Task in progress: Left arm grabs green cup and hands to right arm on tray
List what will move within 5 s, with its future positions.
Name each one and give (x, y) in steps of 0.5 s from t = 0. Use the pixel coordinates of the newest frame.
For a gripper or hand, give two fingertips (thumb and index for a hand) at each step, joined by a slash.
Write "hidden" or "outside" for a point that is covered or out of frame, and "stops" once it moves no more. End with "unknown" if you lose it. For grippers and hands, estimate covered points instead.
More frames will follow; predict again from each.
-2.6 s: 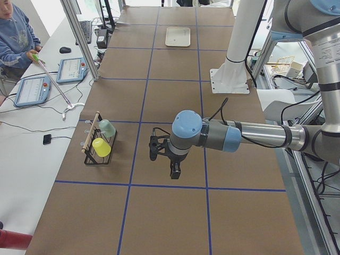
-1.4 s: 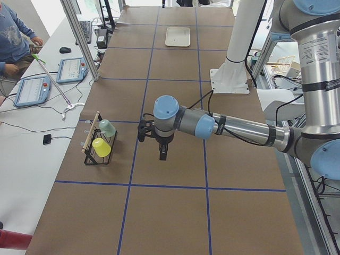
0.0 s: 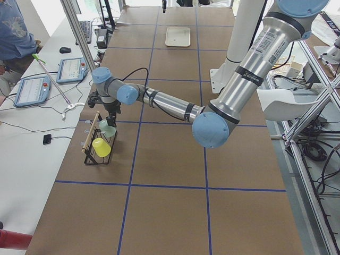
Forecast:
human hand on the left: (4, 68)/(5, 71) (3, 67)/(4, 71) outside outside outside outside outside (26, 52)/(27, 54) (22, 33)/(21, 31) (18, 20)/(16, 14) (15, 15)/(12, 11)
human hand on the right: (37, 44)/(40, 46) (33, 42)/(37, 45) outside outside outside outside outside (31, 49)/(35, 53) (35, 49)/(37, 52) (39, 48)/(39, 51) (41, 46)/(42, 49)
robot's left gripper: (115, 126)/(119, 113) (112, 128)/(117, 115) (108, 130)/(112, 118) (107, 130)/(111, 120) (107, 126)/(109, 122) (104, 127)/(107, 120) (103, 128)/(107, 116) stops

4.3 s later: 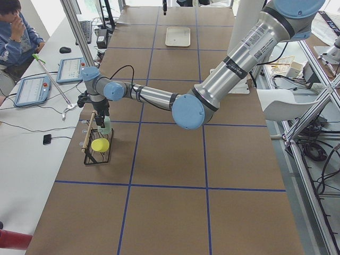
pale green cup: (104, 125) (105, 126) (105, 126) (106, 126) (109, 117) (114, 106) (130, 84) hidden hidden hidden hidden
human hand on the left: (19, 21)/(17, 15) (16, 17)/(13, 12) (12, 13)/(9, 8) (8, 11)/(4, 4) (10, 12)/(7, 7) (12, 14)/(9, 10) (14, 15)/(9, 11) (13, 14)/(7, 10) (11, 12)/(6, 9) (13, 13)/(6, 9) (14, 13)/(7, 9)
robot's left gripper: (103, 127)/(108, 116) (103, 126)/(107, 115) (103, 127)/(107, 116) (104, 127)/(107, 117) (101, 119)/(104, 111) (112, 107)/(115, 99) (131, 84)/(131, 75) (148, 65)/(146, 56) (153, 55)/(150, 45) (155, 45)/(150, 35) (161, 29)/(155, 18)
robot's right gripper: (166, 17)/(165, 12) (166, 17)/(165, 12) (166, 17)/(165, 13) (166, 17)/(165, 13) (166, 17)/(165, 12) (165, 17)/(164, 13) (162, 20)/(161, 16) (155, 26)/(157, 25) (157, 26)/(161, 30) (163, 24)/(167, 31) (165, 23)/(170, 33)

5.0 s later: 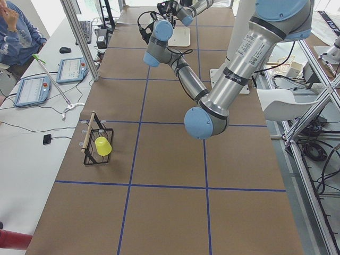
human hand on the left: (14, 13)/(7, 9) (15, 13)/(8, 9) (15, 12)/(8, 8) (15, 12)/(8, 8) (16, 12)/(9, 8) (18, 16)/(13, 13) (23, 24)/(24, 24) (29, 33)/(34, 35) (31, 37)/(37, 41) (34, 43)/(38, 47) (36, 51)/(38, 55)
human hand on the right: (42, 45)/(43, 47) (42, 45)/(43, 47) (42, 45)/(43, 47) (42, 45)/(43, 47) (42, 45)/(43, 47) (41, 43)/(42, 46) (39, 40)/(39, 45) (36, 37)/(35, 43) (35, 38)/(35, 44) (36, 42)/(37, 47) (38, 48)/(40, 50)
robot's left gripper: (161, 29)/(155, 18) (168, 26)/(161, 17) (172, 25)/(164, 16) (175, 20)/(168, 12) (177, 18)/(169, 10) (178, 16)/(170, 8) (178, 17)/(171, 9) (179, 17)/(172, 9) (181, 19)/(171, 7) (176, 20)/(166, 7) (166, 25)/(157, 11)
robot's right gripper: (165, 23)/(170, 33) (168, 18)/(174, 30) (169, 15)/(175, 28) (172, 15)/(177, 27) (173, 14)/(177, 26) (174, 14)/(178, 24) (176, 14)/(178, 21) (177, 16)/(178, 17) (178, 16)/(178, 17) (177, 17)/(178, 18) (175, 31)/(175, 31)

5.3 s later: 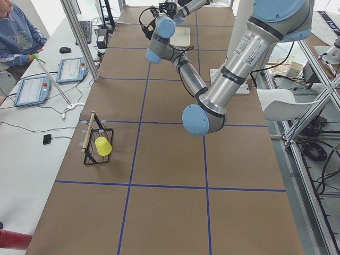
human hand on the left: (35, 55)/(36, 59) (35, 55)/(36, 59) (35, 55)/(36, 59) (35, 55)/(36, 59) (35, 55)/(36, 59) (35, 55)/(36, 59) (35, 55)/(36, 59) (32, 59)/(33, 63) (28, 64)/(29, 68) (26, 68)/(27, 72) (26, 69)/(28, 73)
human hand on the right: (39, 50)/(41, 52) (39, 50)/(41, 52) (39, 50)/(41, 52) (39, 50)/(41, 52) (39, 50)/(41, 52) (39, 50)/(41, 52) (39, 50)/(41, 52) (40, 48)/(42, 50) (42, 46)/(42, 49) stops
robot's left gripper: (163, 26)/(154, 12) (161, 27)/(151, 13) (160, 27)/(151, 14) (160, 27)/(150, 14) (160, 28)/(150, 14) (159, 29)/(150, 16) (158, 31)/(149, 17) (155, 41)/(147, 27) (144, 70)/(139, 56) (133, 114)/(138, 102) (138, 151)/(146, 137)
robot's right gripper: (171, 29)/(171, 29) (169, 19)/(169, 19) (170, 17)/(170, 17) (167, 18)/(167, 18) (170, 22)/(170, 21) (177, 27)/(177, 27) (179, 30)/(179, 29) (176, 24)/(176, 21) (172, 15)/(172, 12) (167, 6)/(167, 2) (164, 1)/outside

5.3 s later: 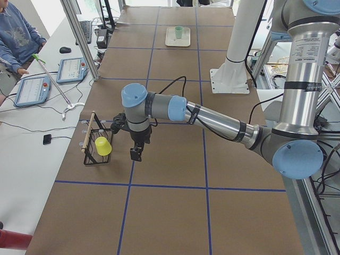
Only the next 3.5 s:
human hand on the left: (27, 70)/(29, 73) (26, 71)/(29, 73) (26, 71)/(29, 73) (27, 71)/(29, 73) (28, 66)/(28, 70) (29, 61)/(28, 68) (31, 60)/(31, 65) (33, 59)/(34, 62)
human hand on the right: (42, 44)/(43, 47) outside outside (41, 46)/(42, 49) (39, 46)/(40, 50) (36, 47)/(39, 52) (35, 47)/(38, 52) (34, 48)/(36, 52)
robot's left gripper: (139, 160)/(147, 144) (146, 164)/(152, 146) (148, 165)/(154, 147) (148, 164)/(154, 145) stops

